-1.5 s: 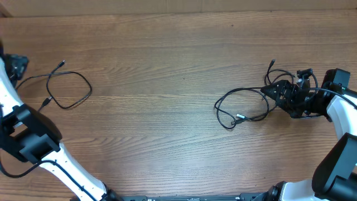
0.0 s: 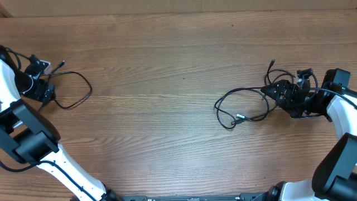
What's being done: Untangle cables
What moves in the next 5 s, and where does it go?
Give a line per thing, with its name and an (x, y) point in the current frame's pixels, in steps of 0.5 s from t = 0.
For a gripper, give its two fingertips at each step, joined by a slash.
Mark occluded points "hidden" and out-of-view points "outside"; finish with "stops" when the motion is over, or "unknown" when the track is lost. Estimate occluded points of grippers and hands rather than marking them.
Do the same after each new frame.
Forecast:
short black cable: (65, 87) (65, 87) (65, 87) (65, 87) (66, 86) (82, 77) (98, 77) (105, 76) (100, 73) (92, 69) (79, 62)
robot's left gripper: (37, 91)/(56, 97) (37, 97)/(57, 104) (41, 99)/(58, 105) (48, 102)/(53, 104) (48, 94)/(49, 94) (92, 57)/(93, 58) (94, 60)/(115, 65) (129, 63)/(147, 77) (113, 75)/(133, 87) (98, 72)/(119, 83) (50, 72)/(76, 77)

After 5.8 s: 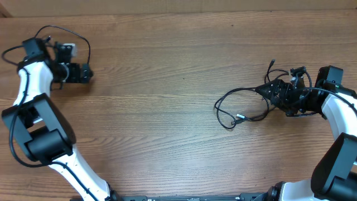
short black cable: (58, 52) (58, 52) (58, 52) (53, 52) (29, 55) (23, 64) stops
robot's left gripper: (71, 72)/(93, 73) (118, 48)/(138, 61) (106, 54)/(126, 63) (60, 68)/(84, 69) (31, 79)/(53, 67) (20, 84)/(40, 68) (0, 42)/(32, 28) (103, 62)/(132, 62) (126, 63)/(154, 67) stops
robot's right gripper: (257, 90)/(270, 100) (257, 89)/(271, 99) (257, 89)/(271, 100) (257, 90)/(270, 100) (257, 90)/(270, 100) (257, 90)/(270, 101) (257, 90)/(271, 100) (259, 83)/(270, 96) (257, 78)/(264, 94) (268, 92)/(270, 97) (279, 77)/(279, 77)

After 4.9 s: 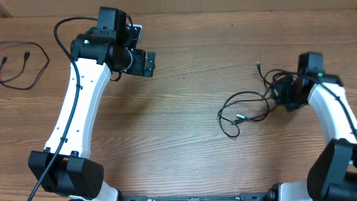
thin black USB cable: (247, 104) (255, 78) (276, 110) (257, 95) (217, 108) (188, 117) (188, 113) (188, 113) (188, 113) (185, 112) (180, 128)
black cable with silver plugs: (261, 102) (267, 63) (291, 110) (272, 89) (233, 100) (205, 106) (203, 102) (203, 101) (203, 100) (201, 94) (199, 106)
robot's left gripper: (126, 63)/(154, 67) (126, 63)/(154, 67) (126, 63)/(154, 67) (126, 63)/(154, 67) (140, 59)/(165, 66) (162, 71)/(179, 84) (159, 96)/(182, 90) (152, 76)/(166, 94) (159, 71)/(160, 99) (171, 66)/(167, 96) (170, 65)/(165, 100)
robot's right gripper: (274, 93)/(274, 93) (295, 31)/(295, 31) (312, 78)/(312, 78) (278, 61)/(278, 61) (234, 68)/(234, 68) (201, 90)/(201, 90) (201, 79)/(201, 79) (202, 79)/(202, 79) (200, 74)/(200, 74) (200, 69)/(200, 69) (203, 70)/(203, 70)

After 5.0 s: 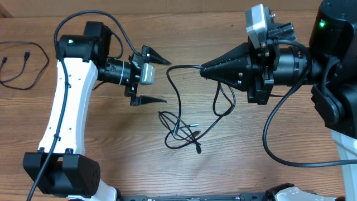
thin black USB cable: (180, 128) (181, 119) (182, 110) (171, 98) (141, 82) (111, 66) (99, 66) (83, 79) (64, 102) (46, 110) (44, 113)
black cable with silver plugs: (199, 106) (201, 101) (202, 95) (217, 90) (249, 86) (281, 82) (285, 85) (282, 83) stops
robot's left gripper: (170, 65)/(165, 100) (152, 63)/(151, 98) (176, 90)/(175, 93) (161, 77)/(161, 77) (121, 56)/(121, 56) (98, 47)/(98, 47) (85, 59)/(85, 59) (67, 72)/(67, 72) (41, 99)/(41, 99) (12, 120)/(23, 111) (22, 115)/(42, 97)
robot's right gripper: (203, 70)/(203, 70) (203, 59)/(203, 59) (203, 61)/(203, 61) (213, 42)/(213, 42) (267, 36)/(267, 36) (308, 40)/(308, 40) (318, 42)/(318, 42) (309, 42)/(309, 42) (308, 41)/(308, 41) stops

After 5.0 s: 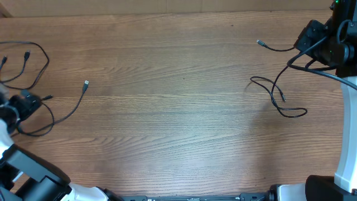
thin black USB cable: (44, 113) (42, 114) (45, 113) (43, 113) (40, 114) (36, 116) stops
black cable with silver plugs: (280, 83) (280, 83) (280, 83) (280, 83) (280, 83) (280, 83) (277, 82) (271, 80) (219, 50) (169, 79) (151, 98)
robot's left gripper: (22, 115)/(42, 97) (70, 97)/(97, 94) (69, 110)/(95, 107) (58, 114)/(85, 107) (55, 118)/(80, 109) (26, 142)/(48, 123) (17, 162)/(30, 137) (20, 123)/(39, 102) (78, 92)/(103, 85) (95, 93)/(120, 90) (104, 98)/(126, 99)
robot's right gripper: (306, 41)/(306, 41) (307, 40)/(307, 40) (306, 40)/(306, 40) (306, 41)/(306, 41) (306, 42)/(306, 42) (306, 42)/(306, 42) (305, 42)/(306, 42) (301, 40)/(301, 40) (222, 5)/(222, 5) (170, 11)/(174, 12) (174, 32)/(198, 38)

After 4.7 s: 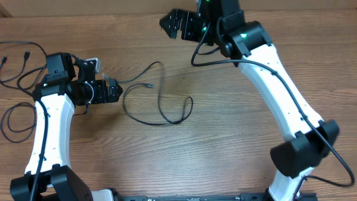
black cable with silver plugs: (152, 98) (151, 98) (151, 98) (145, 96) (118, 90) (91, 84) (76, 80) (77, 80) hidden hidden hidden
robot's left gripper: (97, 93)/(122, 91) (117, 104)/(139, 108) (156, 101)/(167, 122) (167, 113)/(169, 132) (168, 120)/(168, 120) (128, 80)/(128, 80) (94, 77)/(116, 84) (85, 64)/(112, 66) (113, 79)/(142, 85) stops
robot's right gripper: (164, 24)/(188, 29) (192, 28)/(215, 37) (215, 30)/(237, 39) (215, 32)/(237, 40) (215, 34)/(237, 43) (215, 36)/(238, 44) (215, 36)/(238, 44) (225, 36)/(252, 43) (248, 61)/(280, 67) stops

